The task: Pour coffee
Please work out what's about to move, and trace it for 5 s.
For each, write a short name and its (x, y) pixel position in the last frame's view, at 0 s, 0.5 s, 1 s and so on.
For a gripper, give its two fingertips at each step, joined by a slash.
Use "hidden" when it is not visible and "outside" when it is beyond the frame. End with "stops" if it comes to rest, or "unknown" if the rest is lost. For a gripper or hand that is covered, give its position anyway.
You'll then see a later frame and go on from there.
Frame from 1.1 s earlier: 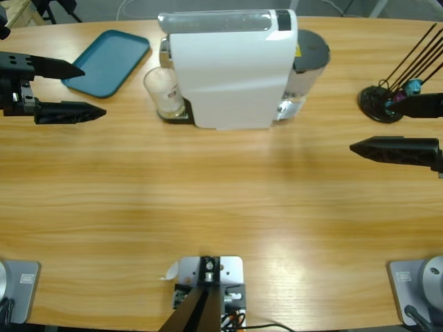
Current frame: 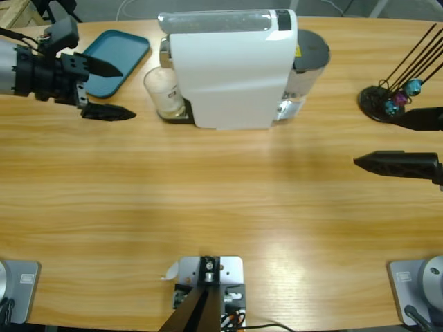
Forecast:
clear glass cup: (165, 92) (165, 92) (165, 92) (145, 79) (125, 66) (105, 48) (95, 37) (99, 45) (97, 49) stops
robot's left gripper: (109, 72)/(119, 114) (133, 61)/(143, 98) (145, 61)/(154, 96) (159, 77)/(159, 80) (155, 76)/(155, 76) (78, 28)/(78, 28) (83, 27)/(83, 27) (90, 32)/(90, 32) (77, 33)/(104, 44) (63, 24)/(93, 36) (28, 49)/(55, 63)
robot's right gripper: (376, 161)/(410, 122) (365, 164)/(400, 127) (360, 149)/(396, 112) (356, 149)/(392, 113) (359, 148)/(396, 113) (381, 153)/(417, 115) (381, 154)/(417, 115) (379, 155)/(415, 117) (378, 154)/(414, 116) (378, 154)/(414, 115) (403, 161)/(440, 120)

